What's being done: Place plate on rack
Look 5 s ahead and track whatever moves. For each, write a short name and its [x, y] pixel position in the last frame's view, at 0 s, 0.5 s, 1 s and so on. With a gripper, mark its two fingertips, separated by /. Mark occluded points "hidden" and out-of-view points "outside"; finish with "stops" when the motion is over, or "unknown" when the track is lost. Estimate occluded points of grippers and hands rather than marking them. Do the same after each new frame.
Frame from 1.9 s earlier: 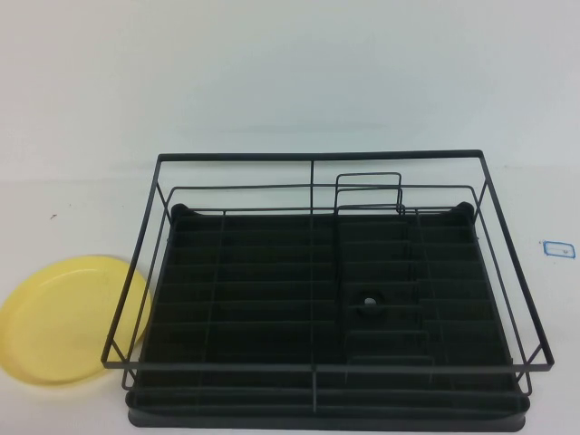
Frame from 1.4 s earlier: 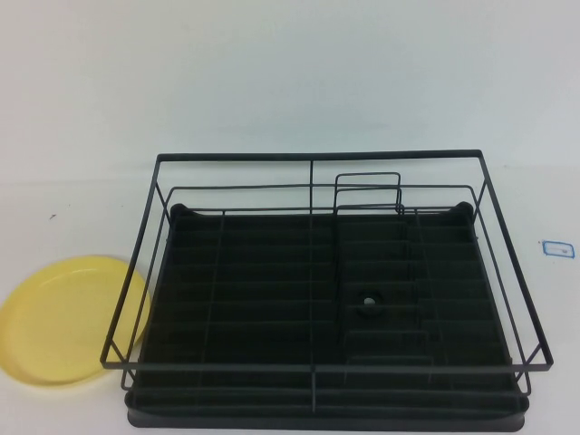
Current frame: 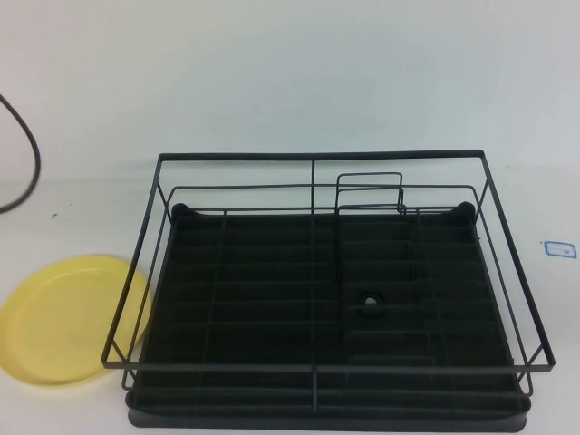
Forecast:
yellow plate: [73, 320] [73, 320] [73, 320] [97, 288] [137, 235] [176, 182] [210, 174] [226, 172] [232, 158] [281, 148] [333, 162]
left gripper: outside outside [23, 322]/[18, 279] [27, 284]/[21, 252] [35, 221]/[26, 207] [43, 158]/[32, 161] [74, 139]/[60, 144] [91, 134]/[76, 138] [96, 127]/[81, 131] [116, 80]/[99, 80] [119, 26]/[103, 19]
right gripper: outside [511, 287]/[524, 266] [489, 256]/[507, 230] [482, 240]/[495, 212] [472, 207]/[475, 178] [461, 174]/[455, 144] [407, 168]/[407, 139] [365, 111]/[373, 91] [353, 81]/[370, 66] [357, 153]/[385, 129] [384, 147]/[413, 121]

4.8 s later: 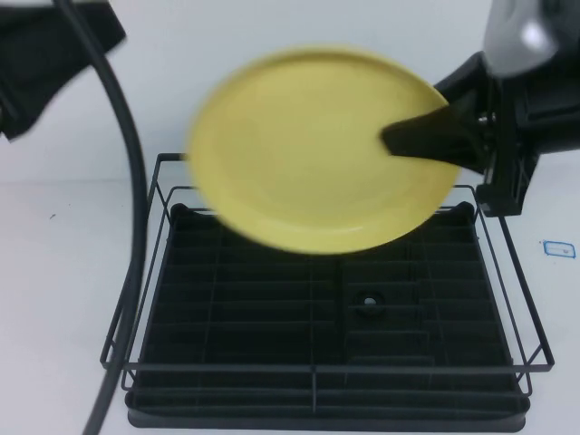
yellow plate: [326, 150] [343, 179] [359, 207] [372, 230] stops
left gripper: [121, 27]/[104, 20] [117, 25]/[101, 18] [113, 23]/[98, 16] [108, 39]/[95, 36] [97, 125]/[88, 142] [86, 210]/[81, 248] [85, 239]/[78, 284] [92, 229]/[79, 275] outside outside outside
right gripper: [382, 140]/[412, 111] [387, 158]/[413, 136] [392, 176]/[414, 162] [396, 190]/[415, 183] outside outside outside outside outside outside outside

